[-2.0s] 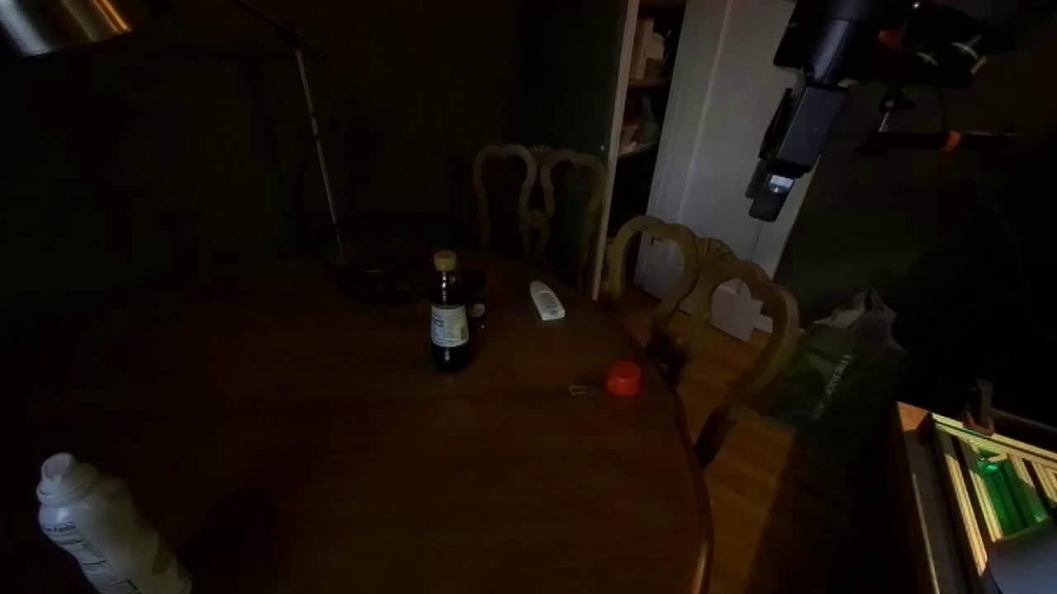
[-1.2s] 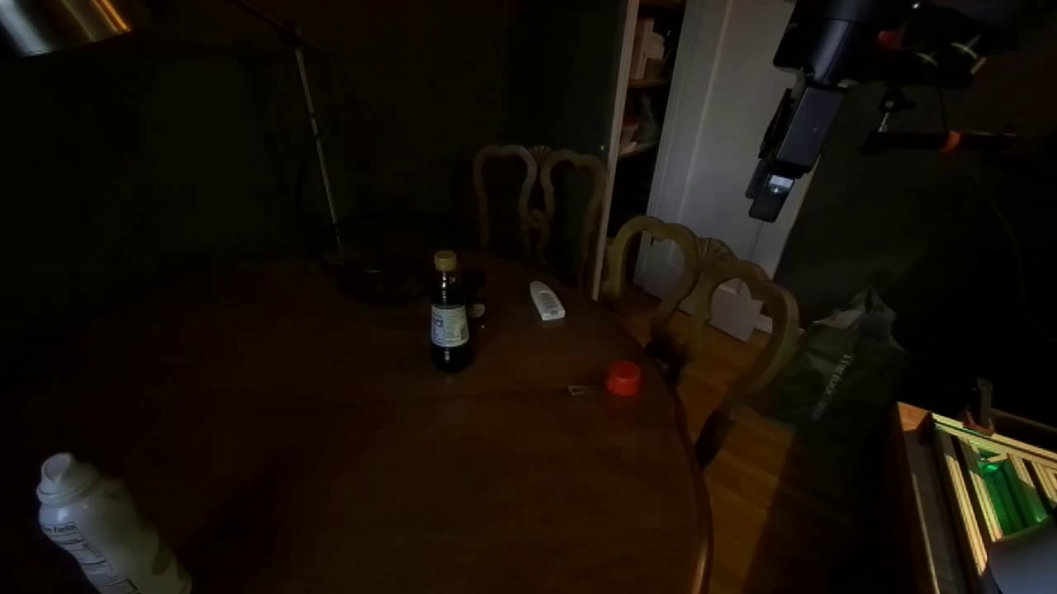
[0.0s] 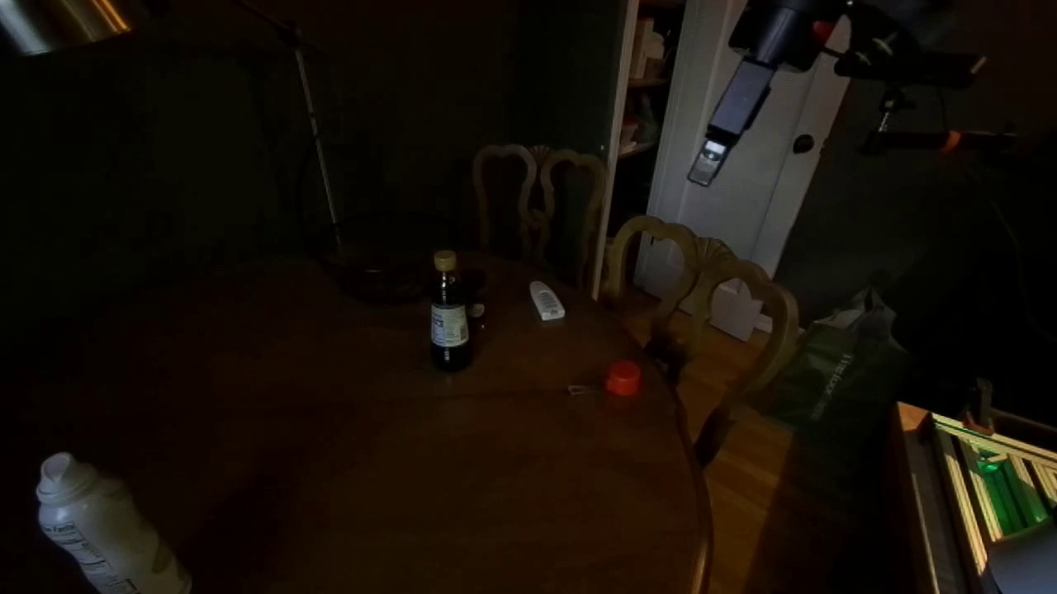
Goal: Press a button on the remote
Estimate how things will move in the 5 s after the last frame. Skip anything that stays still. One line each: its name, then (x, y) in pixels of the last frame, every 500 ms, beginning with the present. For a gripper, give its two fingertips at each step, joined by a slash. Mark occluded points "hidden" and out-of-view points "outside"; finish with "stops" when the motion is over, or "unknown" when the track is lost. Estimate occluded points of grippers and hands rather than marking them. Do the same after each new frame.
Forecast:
gripper: (707, 177)/(700, 186) (624, 172)/(597, 173) (607, 186)/(572, 189) (599, 202)/(562, 204) (576, 239)/(557, 241) (561, 257)/(560, 257) (570, 273)/(569, 273) (565, 281)/(565, 281) (559, 283)/(558, 283) stops

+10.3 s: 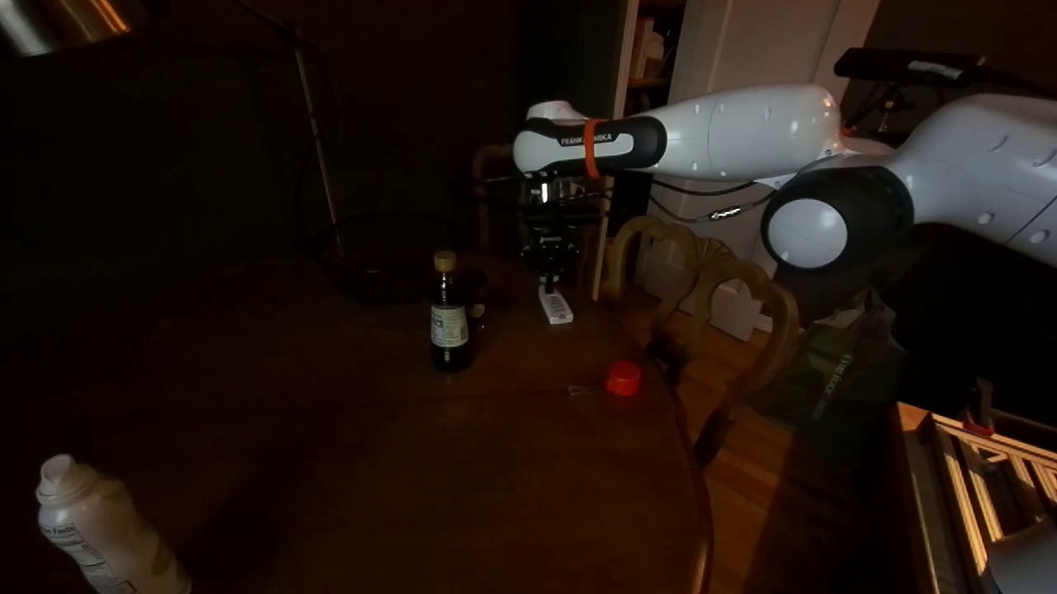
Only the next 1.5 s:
gripper: (552, 292)/(552, 292) (560, 257)/(544, 260) (563, 219)/(530, 228) (579, 211)/(549, 222)

